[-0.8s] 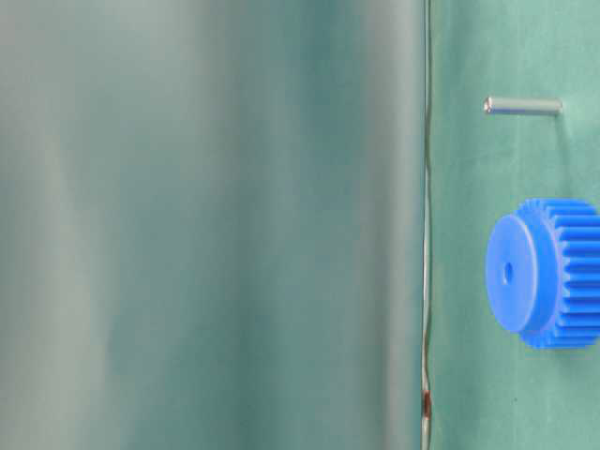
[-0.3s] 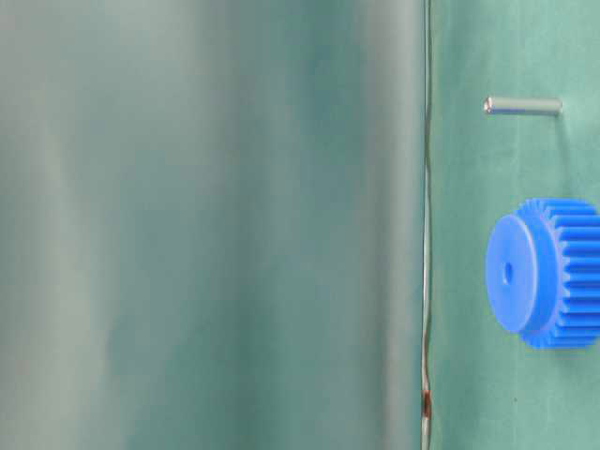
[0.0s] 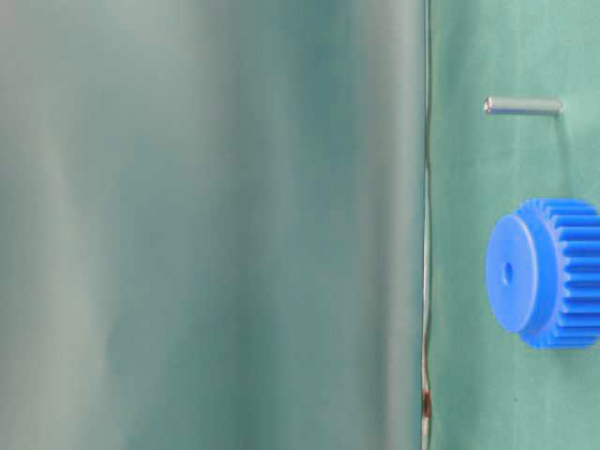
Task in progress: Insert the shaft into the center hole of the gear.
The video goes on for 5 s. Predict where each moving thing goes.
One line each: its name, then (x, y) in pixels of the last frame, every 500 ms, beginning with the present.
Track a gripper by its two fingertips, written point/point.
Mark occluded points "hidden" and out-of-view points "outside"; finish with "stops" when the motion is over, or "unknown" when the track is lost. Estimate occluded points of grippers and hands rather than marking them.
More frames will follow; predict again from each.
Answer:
metal shaft: (523, 106) (523, 106) (523, 106) (523, 106) (523, 106) (490, 109) (451, 110) (425, 116) (418, 196) (421, 268) (459, 271)
black robot gripper: outside (296, 62)/(276, 77) (457, 100)/(420, 106) (475, 104)/(451, 106) (491, 107)/(481, 105) (460, 109)/(453, 106) (419, 109)/(413, 106) (392, 116)/(386, 114) (385, 195)/(380, 192) (388, 268)/(382, 265) (425, 272)/(420, 269)

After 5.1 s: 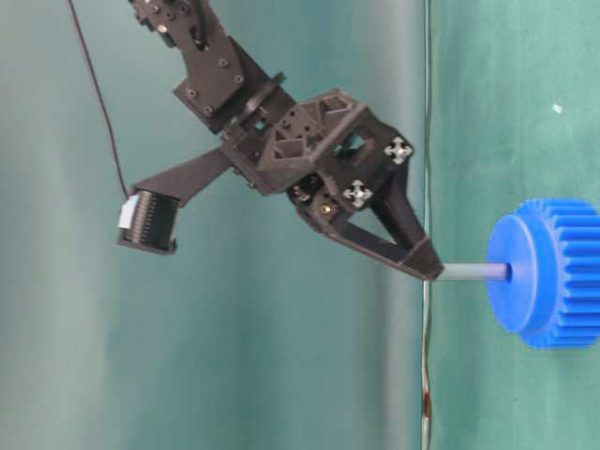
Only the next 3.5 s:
metal shaft: (471, 272) (468, 274) (446, 279) (472, 280) (486, 277) (495, 274) (524, 273) (538, 274)
black robot gripper: (437, 274)/(431, 270) (434, 278)/(428, 274) (413, 280)/(407, 276) (438, 282)/(433, 278) (452, 279)/(446, 276) (462, 276)/(456, 272) (492, 276)/(486, 272) (507, 277)/(501, 273)

